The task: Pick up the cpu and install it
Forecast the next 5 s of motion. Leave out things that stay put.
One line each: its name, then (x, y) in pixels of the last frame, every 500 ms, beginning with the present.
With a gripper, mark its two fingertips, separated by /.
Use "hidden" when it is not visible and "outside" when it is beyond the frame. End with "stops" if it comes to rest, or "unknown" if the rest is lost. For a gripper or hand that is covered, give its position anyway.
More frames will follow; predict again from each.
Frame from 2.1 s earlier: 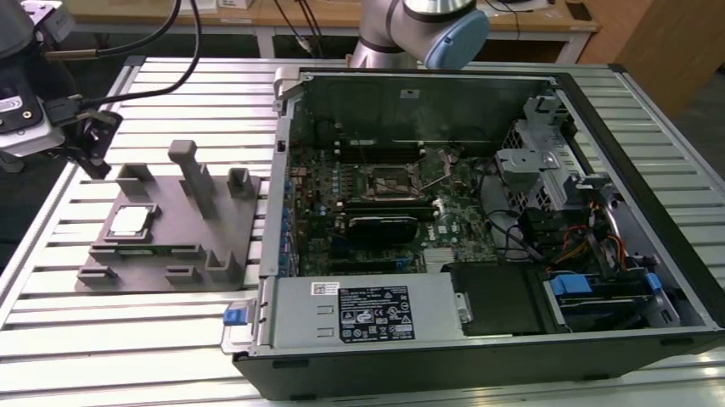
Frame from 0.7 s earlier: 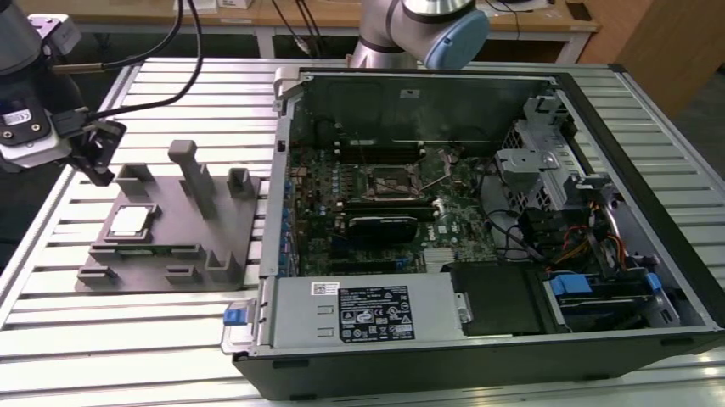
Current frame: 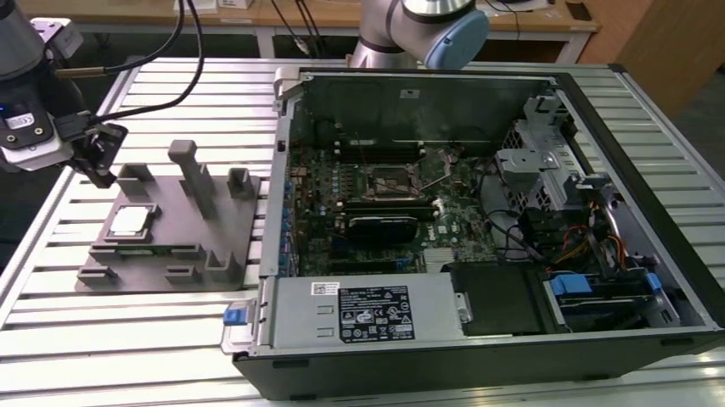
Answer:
gripper: (113, 187)/(112, 187) (113, 188)/(113, 188) (114, 189)/(114, 189) (115, 191)/(115, 191) (116, 192)/(115, 192) (117, 194)/(116, 194) (118, 195)/(117, 195) (119, 198)/(119, 198) (120, 202)/(120, 202) (120, 209)/(120, 209) (123, 214)/(123, 214)

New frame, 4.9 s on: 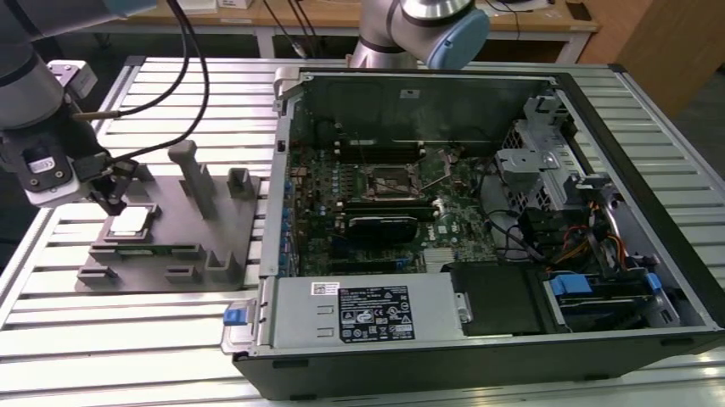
gripper: (122, 213)/(122, 213) (125, 216)/(125, 216) (127, 217)/(127, 217) (129, 218)/(129, 218) (130, 218)/(130, 218) (130, 218)/(130, 218) (133, 218)/(127, 218) (141, 218)/(119, 218) (147, 217)/(111, 217) stops

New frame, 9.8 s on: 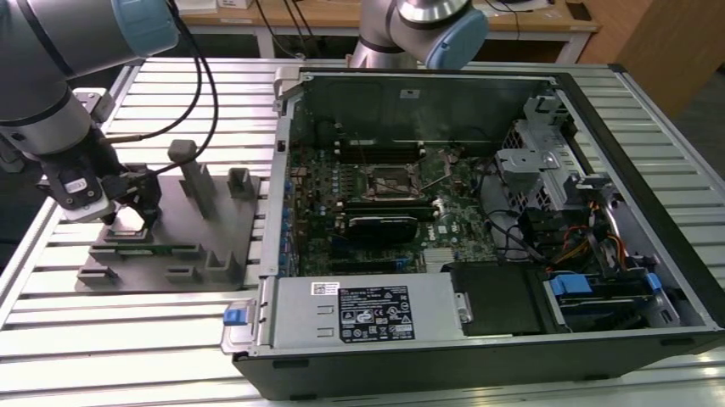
silver square CPU: (130, 220) (130, 220) (129, 218) (125, 214) (122, 210) (119, 207) (116, 203) (112, 199) (109, 195) (105, 190) (102, 186)
gripper: (154, 222)/(118, 221) (152, 222)/(122, 222) (150, 220)/(120, 220) (148, 217)/(117, 217) (146, 214)/(115, 214) (143, 210)/(112, 210) (141, 207)/(109, 206) (139, 203)/(106, 203) (135, 199)/(103, 198) (133, 194)/(99, 194) (130, 189)/(96, 189)

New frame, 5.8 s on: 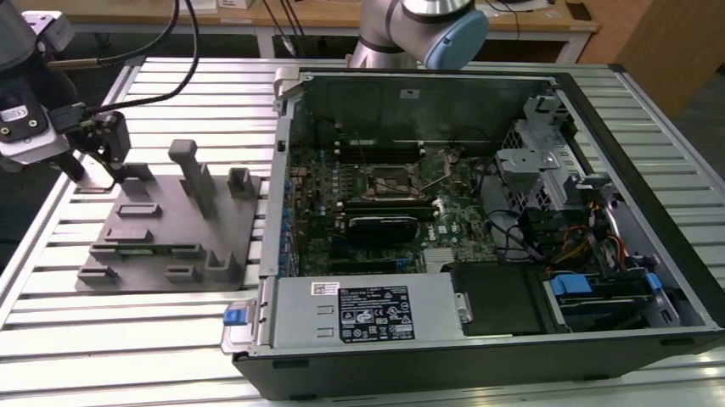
silver square CPU: (96, 179) (93, 172) (89, 167) (86, 163) (84, 159) (80, 155) (77, 150) (74, 145) (71, 141) (68, 137) (66, 133)
gripper: (125, 182)/(91, 181) (122, 176)/(87, 176) (120, 172)/(85, 172) (118, 168)/(82, 168) (116, 164)/(79, 164) (113, 160)/(77, 160) (111, 155)/(74, 156) (109, 151)/(72, 152) (107, 147)/(69, 148) (105, 143)/(67, 144) (103, 138)/(64, 139)

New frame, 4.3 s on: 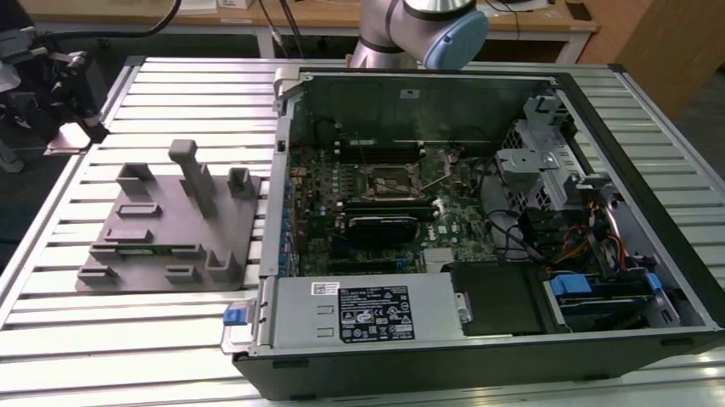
silver square CPU: (69, 139) (67, 135) (64, 130) (60, 125) (58, 121) (57, 119) (59, 119) (66, 118) (74, 118) (82, 117) (89, 117)
gripper: (106, 145)/(68, 145) (103, 140)/(65, 141) (101, 136)/(62, 137) (99, 131)/(60, 132) (96, 126)/(57, 127) (96, 125)/(56, 126) (98, 125)/(58, 126) (103, 125)/(63, 126) (109, 124)/(70, 126) (117, 124)/(78, 125) (125, 123)/(85, 124)

